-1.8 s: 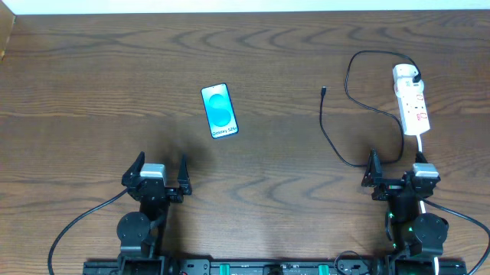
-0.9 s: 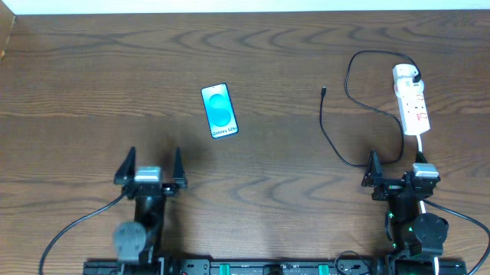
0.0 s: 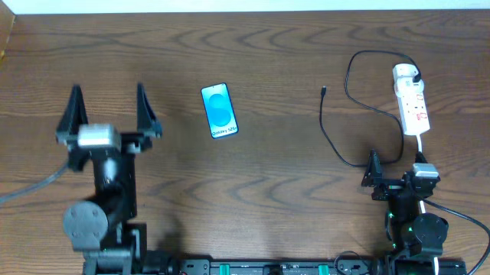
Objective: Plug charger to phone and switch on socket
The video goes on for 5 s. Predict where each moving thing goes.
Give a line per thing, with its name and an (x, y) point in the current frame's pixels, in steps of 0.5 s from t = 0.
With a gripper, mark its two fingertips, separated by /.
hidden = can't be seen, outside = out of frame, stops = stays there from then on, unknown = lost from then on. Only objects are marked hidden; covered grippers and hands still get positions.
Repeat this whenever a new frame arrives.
left gripper: (77, 84)/(140, 82) (71, 13)/(136, 12) (96, 9)/(157, 9) (113, 39)/(168, 35) (130, 63)/(180, 55) (159, 76)/(201, 67) (188, 90)/(222, 81) (196, 95)/(231, 89) (204, 101)/(241, 96) stops

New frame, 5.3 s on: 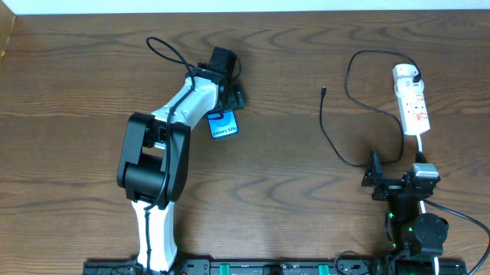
blue-screen Galaxy smartphone: (220, 111) (219, 111) (219, 112) (219, 113) (220, 114) (227, 114) (242, 111) (263, 107) (274, 94) (277, 90) (279, 90)
left gripper: (204, 104)/(242, 99) (204, 106)/(239, 100) (202, 108)/(240, 101) (203, 109)/(239, 103) (204, 110)/(238, 104) (211, 111)/(242, 104) (226, 112)/(256, 102) (249, 116)/(276, 97) (264, 106)/(285, 80) (268, 102)/(287, 74) (270, 103)/(289, 75)
right gripper: (374, 150)/(420, 151) (374, 150)/(420, 151) (374, 150)/(420, 151) (374, 150)/(420, 151) (374, 150)/(420, 151) (374, 150)/(420, 151) (374, 150)/(420, 151) (374, 150)/(420, 151) (374, 150)/(420, 151) (370, 150)/(408, 151) (364, 150)/(389, 149)

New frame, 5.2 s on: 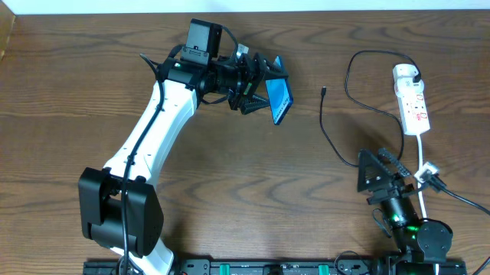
blue-screen Galaxy smartphone: (279, 90) (279, 90) (279, 90) (279, 90) (279, 90) (279, 90) (278, 90) (300, 95) (302, 96) (283, 92) (269, 92)
left gripper: (270, 103)/(289, 75) (270, 103)/(289, 75) (270, 103)/(289, 75) (270, 103)/(289, 75) (270, 103)/(289, 75) (270, 103)/(289, 75) (266, 99)/(285, 71) (224, 97)/(243, 66) (155, 159)/(185, 132) (115, 206)/(144, 185) (188, 157)/(194, 140)
right gripper: (361, 150)/(381, 149) (342, 137)/(360, 138) (299, 136)/(316, 136) (277, 132)/(294, 132) (276, 119)/(294, 118) (275, 105)/(293, 105) (275, 100)/(290, 99) (300, 105)/(310, 103) (306, 106)/(313, 108) (291, 102)/(296, 107) (278, 101)/(283, 106)

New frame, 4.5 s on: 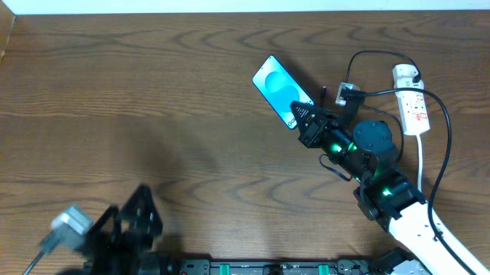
blue-screen Galaxy smartphone: (283, 92) (269, 92) (253, 95) (240, 102) (235, 109) (232, 117) (232, 118) (231, 118) (230, 118) (229, 119) (240, 106)
left gripper: (115, 206)/(144, 185) (188, 157)/(194, 140) (235, 128)/(227, 112) (237, 127)/(229, 107) (231, 124)/(224, 103) (229, 121)/(226, 104) (231, 117)/(231, 107) (232, 115)/(232, 109) (232, 116)/(233, 111) (232, 117)/(233, 111) (242, 105)/(244, 100)
right gripper: (291, 102)/(296, 107) (278, 101)/(283, 106) (264, 104)/(268, 109) (252, 110)/(255, 115) (246, 117)/(250, 121) (243, 124)/(247, 127) (243, 124)/(247, 128) (242, 124)/(246, 128) (240, 125)/(244, 130) (246, 121)/(254, 132) (269, 120)/(277, 138)

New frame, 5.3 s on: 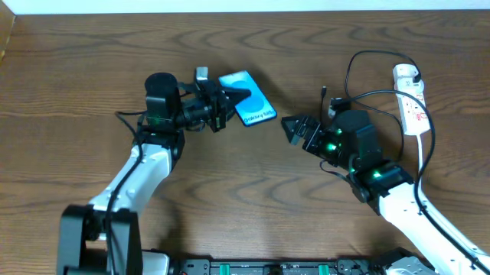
blue-screen Galaxy smartphone: (247, 99) (253, 108) (254, 109) (254, 109) (254, 109) (254, 109) (254, 108) (252, 104) (251, 101) stops
black charger cable: (368, 108) (368, 108) (368, 108) (368, 108) (368, 109) (367, 111) (366, 115) (365, 130) (352, 138) (345, 139) (344, 137)
left gripper: (248, 98)/(251, 92) (256, 105)/(258, 102) (256, 106)/(258, 102) (256, 106)/(259, 103) (256, 106)/(259, 103) (256, 106)/(259, 103) (256, 105)/(258, 102) (254, 101)/(256, 98) (253, 98)/(255, 95) stops
right gripper: (282, 119)/(292, 141) (305, 117)/(304, 139) (303, 90)/(298, 114) (305, 93)/(300, 113) (312, 94)/(305, 111) (310, 99)/(304, 116) (310, 109)/(308, 125) (322, 139)/(323, 143) (295, 165)/(296, 170) (276, 163)/(278, 167) (273, 157)/(274, 162)

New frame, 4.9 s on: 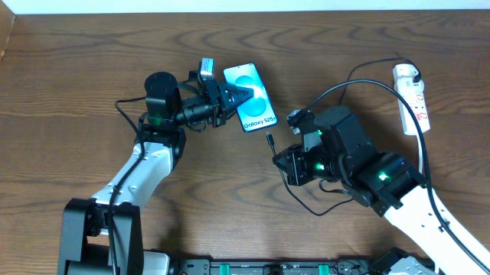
blue-screen Galaxy smartphone: (250, 98) (250, 98) (250, 98) (250, 97) (250, 97) (249, 97) (248, 96) (245, 93) (244, 86) (246, 83) (257, 91)
left gripper: (253, 95)/(254, 92) (253, 95)/(254, 92) (253, 95)/(254, 92) (252, 95)/(253, 92) (252, 95)/(253, 92) (252, 95)/(255, 92) (251, 94)/(253, 91) (250, 91)/(251, 88) (250, 89)/(252, 85) (253, 89)/(255, 86) (266, 104)/(268, 102)
right gripper: (273, 157)/(275, 162) (270, 157)/(272, 161) (269, 156)/(270, 160) (266, 155)/(268, 160) (266, 155)/(268, 160) (265, 153)/(267, 157) (262, 145)/(265, 150) (261, 138)/(263, 142) (259, 133)/(261, 137) (259, 129)/(262, 134) (265, 133)/(268, 138)

